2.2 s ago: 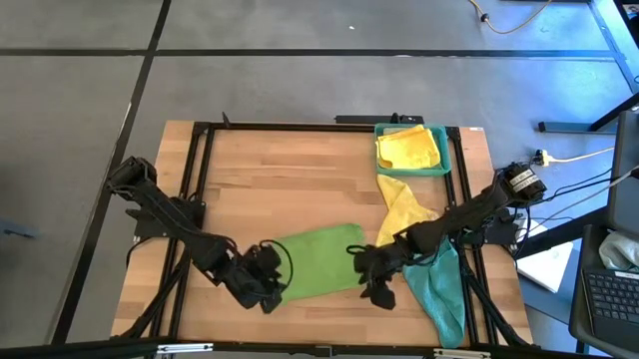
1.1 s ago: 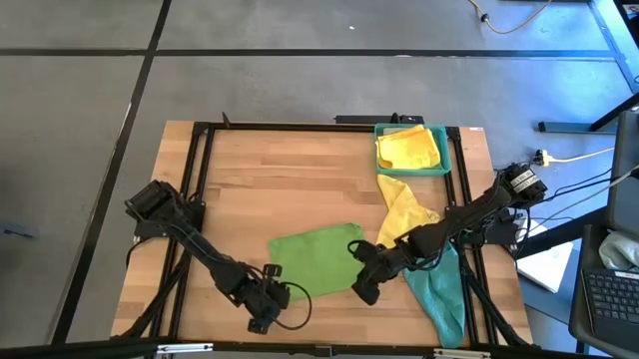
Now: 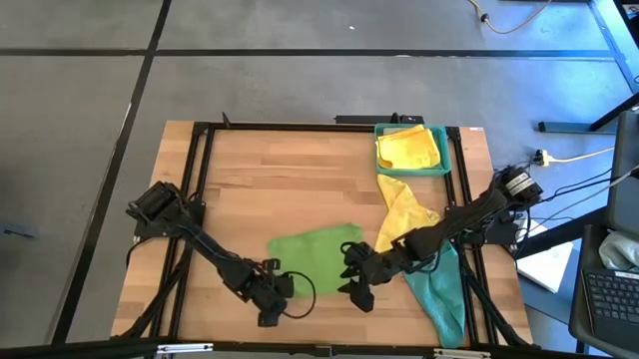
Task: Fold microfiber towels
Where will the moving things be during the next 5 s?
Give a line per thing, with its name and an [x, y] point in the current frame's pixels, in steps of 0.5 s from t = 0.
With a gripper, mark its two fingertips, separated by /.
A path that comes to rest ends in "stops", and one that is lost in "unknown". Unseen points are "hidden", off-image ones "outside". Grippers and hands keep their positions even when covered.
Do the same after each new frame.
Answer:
green towel: [318, 260] [323, 259] [324, 258] [323, 258] [323, 258] [324, 260] [325, 263] [328, 268] [330, 276] stops
robot's left gripper: [282, 294]/[282, 301] [293, 289]/[293, 289] [312, 283]/[312, 283] [306, 292]/[306, 292] [307, 292]/[307, 292] [309, 295]/[309, 295] [310, 295]/[310, 295] [304, 286]/[304, 286] [290, 294]/[290, 294] [292, 291]/[289, 305] [295, 297]/[294, 312]
robot's right gripper: [338, 290]/[340, 278] [336, 293]/[336, 279] [320, 299]/[321, 285] [307, 288]/[309, 272] [309, 300]/[309, 284] [305, 301]/[306, 286] [305, 298]/[305, 292] [311, 300]/[311, 300] [322, 304]/[322, 303] [318, 293]/[318, 293] [321, 290]/[321, 290]

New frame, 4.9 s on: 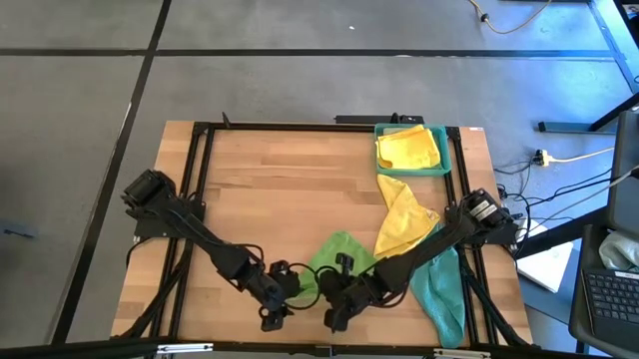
robot's left gripper: [295, 297]/[293, 314] [286, 286]/[288, 301] [292, 293]/[295, 309] [285, 280]/[289, 296] [296, 295]/[298, 311] [292, 290]/[295, 305] [292, 286]/[295, 302] [295, 295]/[297, 311] [295, 292]/[298, 307] [295, 290]/[298, 303] [293, 301]/[293, 302]
robot's right gripper: [319, 291]/[319, 291] [322, 292]/[322, 291] [322, 292]/[322, 291] [322, 292]/[322, 292] [322, 292]/[322, 292] [322, 292]/[322, 291] [322, 292]/[322, 291] [323, 290]/[323, 288] [325, 281]/[325, 280] [326, 272]/[326, 272] [329, 272]/[329, 271]

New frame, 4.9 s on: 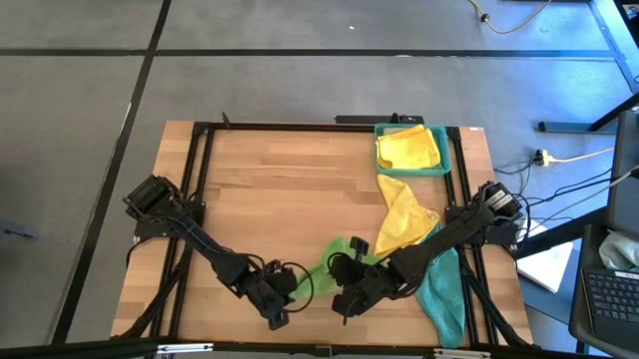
green towel: [334, 269] [319, 258] [295, 229] [287, 219] [300, 244] [305, 247] [310, 250] stops
robot's left gripper: [294, 300]/[294, 301] [282, 285]/[282, 285] [260, 216]/[260, 216] [253, 218]/[253, 218] [274, 276]/[274, 276] [280, 277]/[280, 277] [284, 254]/[284, 254] [285, 243]/[285, 244] [277, 240]/[280, 245] [287, 255]/[290, 260] [285, 242]/[289, 246]
robot's right gripper: [329, 272]/[329, 271] [329, 265]/[329, 264] [302, 221]/[302, 220] [300, 224]/[300, 224] [328, 278]/[328, 278] [334, 275]/[334, 275] [334, 245]/[334, 245] [330, 237]/[331, 233] [329, 235]/[332, 224] [341, 241]/[345, 227] [343, 262]/[353, 253]

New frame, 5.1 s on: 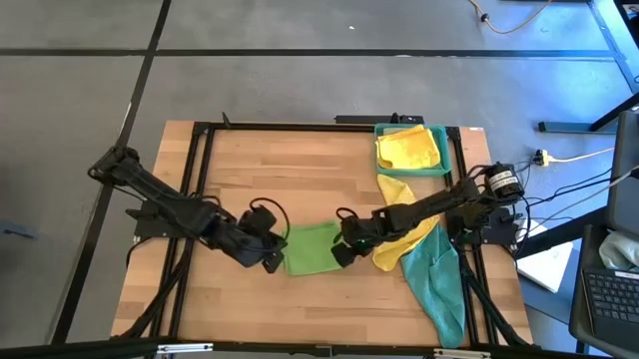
green towel: [313, 249] [313, 248] [305, 247] [297, 241] [307, 246] [325, 239] [345, 203] [365, 162] [390, 137] [400, 142] [408, 146]
robot's left gripper: [284, 240]/[287, 245] [275, 245]/[277, 249] [273, 248]/[275, 253] [274, 246]/[276, 250] [275, 246]/[277, 250] [275, 247]/[277, 252] [274, 249]/[276, 253] [276, 241]/[278, 245] [280, 228]/[283, 231] stops
robot's right gripper: [338, 261]/[349, 255] [332, 256]/[344, 254] [322, 255]/[332, 253] [322, 243]/[322, 243] [329, 246]/[329, 246] [345, 225]/[345, 225] [356, 194]/[356, 194] [376, 149]/[377, 149] [409, 129]/[409, 128] [423, 150]/[424, 150] [432, 148]/[434, 147]

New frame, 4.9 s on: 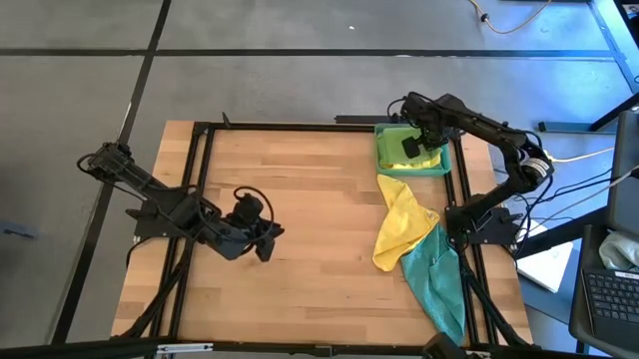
robot's left gripper: [281, 227]/[284, 231] [281, 227]/[284, 230] [282, 225]/[285, 228] [285, 221]/[289, 224] [285, 221]/[289, 224] [286, 219]/[289, 221] [288, 220]/[292, 222] [290, 220]/[293, 222] [292, 210]/[295, 212] [314, 177]/[316, 180] [316, 173]/[318, 175]
robot's right gripper: [433, 146]/[434, 146] [433, 154]/[442, 150] [405, 150]/[416, 145] [393, 164]/[394, 164] [389, 167]/[390, 167] [416, 147]/[416, 147] [421, 146]/[421, 146] [422, 143]/[422, 143] [404, 135]/[404, 135] [385, 148]/[385, 148] [407, 138]/[407, 137]

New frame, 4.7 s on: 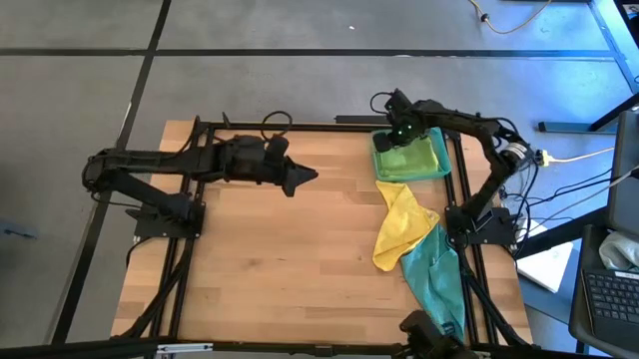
loose yellow towel: [402, 224] [402, 224] [402, 224] [402, 224] [402, 224] [402, 224] [402, 224] [402, 224] [402, 224] [402, 224] [368, 241]
robot's left gripper: [316, 173]/[318, 176] [315, 174]/[318, 177] [314, 189]/[316, 192] [314, 194]/[316, 197] [314, 193]/[316, 195] [314, 197]/[316, 200] [313, 201]/[315, 204] [314, 197]/[315, 200] [314, 189]/[316, 192] [314, 192]/[316, 195] [313, 201]/[315, 205]
robot's right gripper: [392, 146]/[392, 146] [415, 142]/[416, 142] [416, 152]/[416, 152] [400, 144]/[401, 144] [389, 182]/[390, 182] [393, 179]/[394, 179] [397, 176]/[398, 176] [407, 176]/[407, 176] [404, 213]/[405, 212] [388, 242]/[388, 242] [317, 256]/[317, 256]

